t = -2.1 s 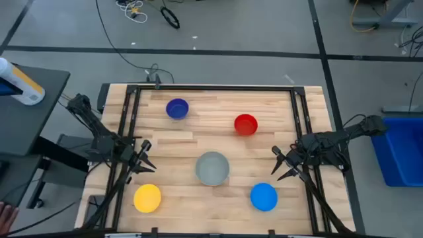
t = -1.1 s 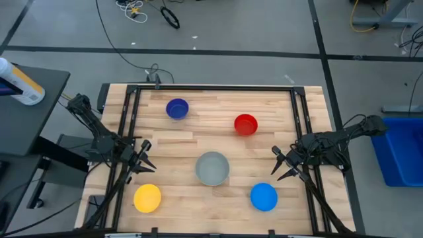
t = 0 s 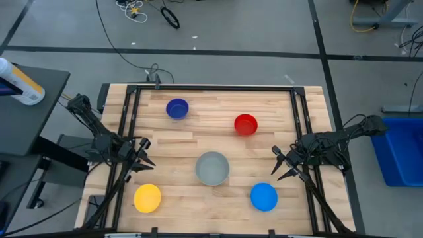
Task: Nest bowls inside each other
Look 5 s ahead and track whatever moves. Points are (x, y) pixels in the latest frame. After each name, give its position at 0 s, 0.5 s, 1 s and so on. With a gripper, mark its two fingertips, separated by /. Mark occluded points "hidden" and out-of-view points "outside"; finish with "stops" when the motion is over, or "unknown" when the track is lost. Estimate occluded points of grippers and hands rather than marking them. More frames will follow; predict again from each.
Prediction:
red bowl: (246, 125) (246, 125) (246, 125) (246, 125) (246, 125) (246, 125) (246, 125) (246, 124) (238, 127) (223, 137) (215, 157)
robot's left gripper: (155, 165)/(153, 168) (155, 164)/(154, 167) (159, 153)/(159, 156) (160, 137)/(161, 140) (160, 125)/(162, 130) stops
robot's right gripper: (278, 181)/(272, 175) (271, 171)/(266, 164) (263, 152)/(262, 146) (259, 140)/(260, 133) (245, 135)/(248, 128) (238, 140)/(240, 134) (241, 135)/(243, 129) (242, 134)/(243, 131) (233, 137)/(233, 137) (221, 149)/(221, 149) (215, 169)/(215, 168)

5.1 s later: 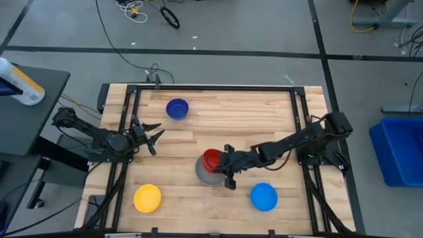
red bowl: (213, 161) (213, 167) stops
light blue bowl: (264, 197) (264, 197) (264, 197) (264, 197) (264, 197) (264, 197) (261, 199) (257, 199) (248, 191) (231, 178) (220, 170)
robot's right gripper: (214, 171)/(214, 171) (213, 177)/(213, 174) (212, 173)/(213, 165) (236, 170)/(239, 162) (260, 183)/(264, 175) (266, 187)/(271, 180) (265, 189)/(268, 183) (264, 189)/(264, 189) (255, 180)/(255, 180) (242, 175)/(242, 175) (225, 153)/(225, 153)

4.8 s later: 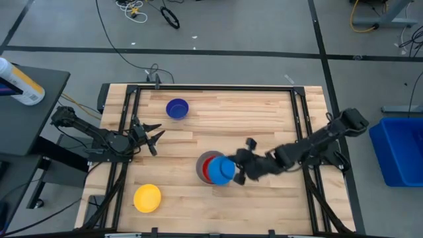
robot's left gripper: (161, 125)/(165, 131) (161, 125)/(165, 131) (161, 125)/(165, 130) (161, 124)/(165, 130) (161, 124)/(165, 130) (163, 123)/(167, 129) (167, 120)/(171, 126) (172, 119)/(175, 125) (175, 120)/(178, 126) (175, 119)/(178, 124) (186, 115)/(189, 121)
robot's right gripper: (229, 158)/(229, 158) (224, 153)/(224, 153) (222, 158)/(222, 158) (221, 159)/(221, 156) (211, 152)/(213, 142) (210, 145)/(210, 136) (242, 131)/(243, 123) (253, 140)/(253, 133) (263, 142)/(263, 135) stops

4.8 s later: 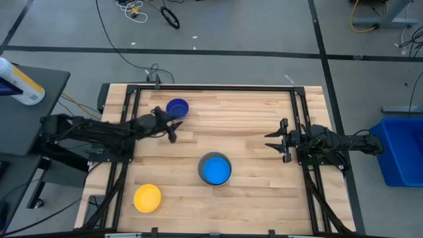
dark blue bowl: (177, 109) (177, 109) (177, 109) (177, 109) (180, 109) (183, 110) (189, 111) (202, 132) (210, 149) (215, 162) (215, 165)
robot's left gripper: (180, 116)/(183, 121) (186, 107)/(191, 113) (185, 109)/(190, 114) (185, 111)/(190, 116) (185, 113)/(190, 118) (186, 113)/(188, 115) (195, 120)/(196, 120) (206, 142)/(207, 143) (212, 162)/(212, 162) (212, 173)/(212, 173) (214, 176)/(214, 177)

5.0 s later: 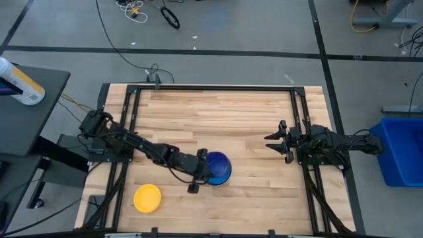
robot's left gripper: (214, 176)/(214, 177) (213, 177)/(213, 178) (214, 173)/(213, 180) (215, 165)/(215, 173) (218, 166)/(217, 176) (224, 169)/(224, 170) (224, 165)/(224, 165) (227, 171)/(227, 171) (218, 173)/(218, 173) (171, 172)/(171, 172) (157, 181)/(157, 186)

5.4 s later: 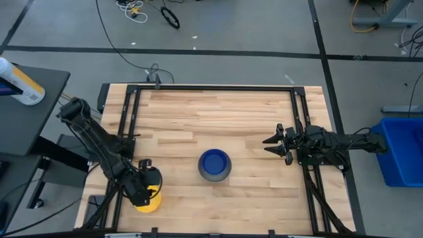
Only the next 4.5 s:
yellow bowl: (147, 198) (147, 199) (155, 200) (185, 183) (205, 160) (210, 157) (212, 156) (214, 160) stops
robot's left gripper: (156, 181)/(156, 191) (155, 184)/(155, 194) (158, 186)/(158, 187) (189, 171)/(189, 171) (204, 145)/(204, 145) (212, 144)/(212, 144) (214, 144)/(214, 144) (217, 148)/(217, 148) stops

